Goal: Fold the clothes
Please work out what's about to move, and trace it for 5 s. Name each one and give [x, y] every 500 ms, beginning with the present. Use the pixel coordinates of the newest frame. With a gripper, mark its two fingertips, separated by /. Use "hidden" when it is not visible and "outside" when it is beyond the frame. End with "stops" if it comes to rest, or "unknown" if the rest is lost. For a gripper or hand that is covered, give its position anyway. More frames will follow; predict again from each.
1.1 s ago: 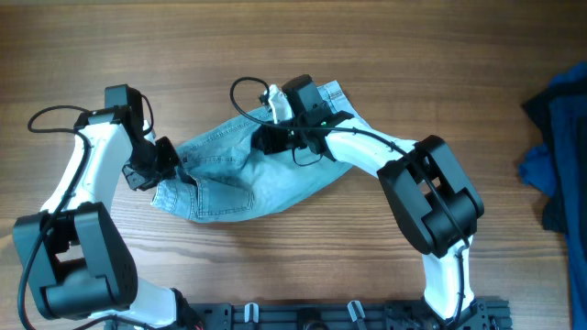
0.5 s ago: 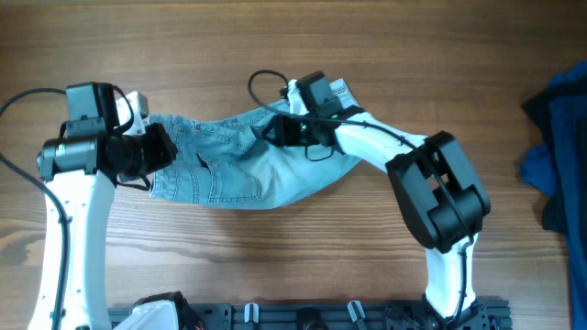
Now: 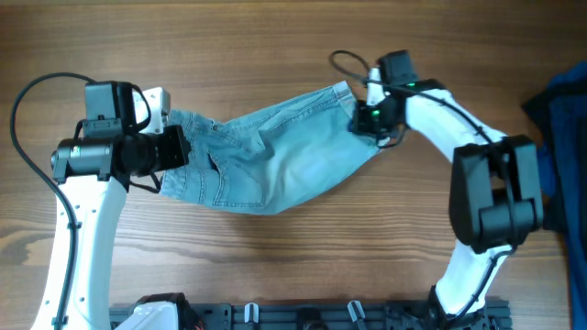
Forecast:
light blue denim shorts: [271, 154] [252, 154] [245, 144] [282, 155] [278, 156] [274, 151] [278, 153] [290, 158] [271, 124] [107, 106] [110, 103]
robot's left gripper: [184, 146]/[187, 146] [172, 121]/[175, 121] [171, 101]/[174, 101] [275, 123]/[286, 122] [246, 123]/[286, 108] [205, 158]/[244, 143] [216, 162]/[253, 151] [247, 162]/[264, 162] [227, 115]/[227, 115] [89, 143]/[90, 141] [116, 155]/[129, 134]
robot's right gripper: [351, 129]/[359, 130] [329, 188]/[337, 189] [362, 149]/[384, 155] [372, 147]/[395, 153] [364, 144]/[386, 146] [315, 182]/[322, 181] [323, 182]/[331, 182] [333, 172]/[342, 172] [335, 150]/[346, 149] [338, 145]/[349, 144] [338, 146]/[349, 144]

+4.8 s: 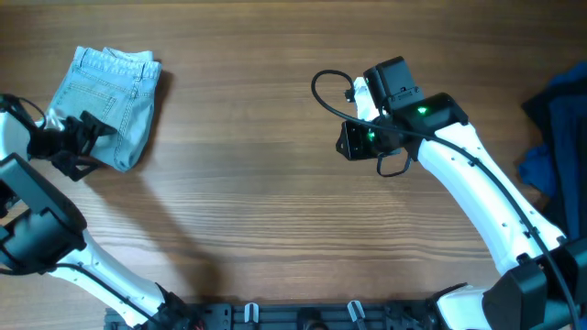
robot's left gripper: [101, 163]/[118, 131] [142, 148]/[156, 130] [119, 98]/[173, 93] [109, 123]/[175, 126] [109, 123]/[175, 126] [109, 123]/[175, 126] [109, 123]/[175, 126] [109, 123]/[175, 126] [109, 127]/[174, 130] [123, 126]/[181, 129] [150, 173]/[200, 177]
robot's right gripper: [339, 147]/[349, 146] [338, 146]/[349, 144] [375, 90]/[413, 86] [395, 116]/[448, 105] [403, 106]/[463, 84] [402, 162]/[461, 132] [383, 191]/[430, 169] [378, 191]/[421, 173] stops

